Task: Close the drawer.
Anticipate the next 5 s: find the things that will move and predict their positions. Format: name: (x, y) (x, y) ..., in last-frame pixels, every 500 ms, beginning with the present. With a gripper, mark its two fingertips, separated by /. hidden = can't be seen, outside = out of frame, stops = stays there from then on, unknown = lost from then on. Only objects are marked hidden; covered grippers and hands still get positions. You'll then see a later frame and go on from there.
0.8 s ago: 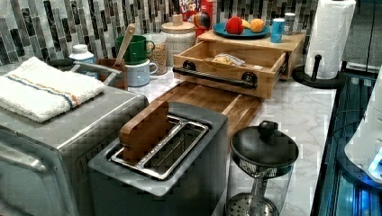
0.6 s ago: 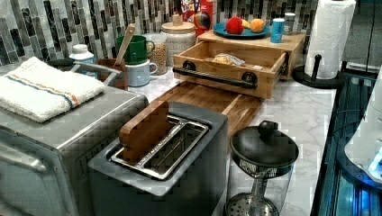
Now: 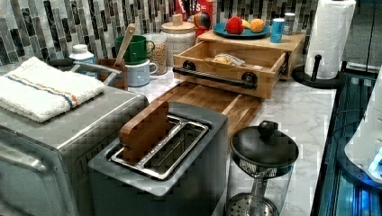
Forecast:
wooden drawer with black handle: (232, 65) (232, 65) (232, 65) (232, 65) (232, 65) (232, 65) (232, 65) (232, 65) (232, 64) (235, 62) (242, 58)
black robot gripper: (188, 17)/(193, 16) (182, 23)/(203, 19) (191, 43)/(202, 39) (201, 60)/(204, 58) (199, 73)/(202, 72) (195, 87)/(197, 86) (199, 91)/(201, 89) (206, 92)/(208, 91) (210, 92)/(211, 90) (211, 87)/(213, 85) (216, 78)/(218, 76)

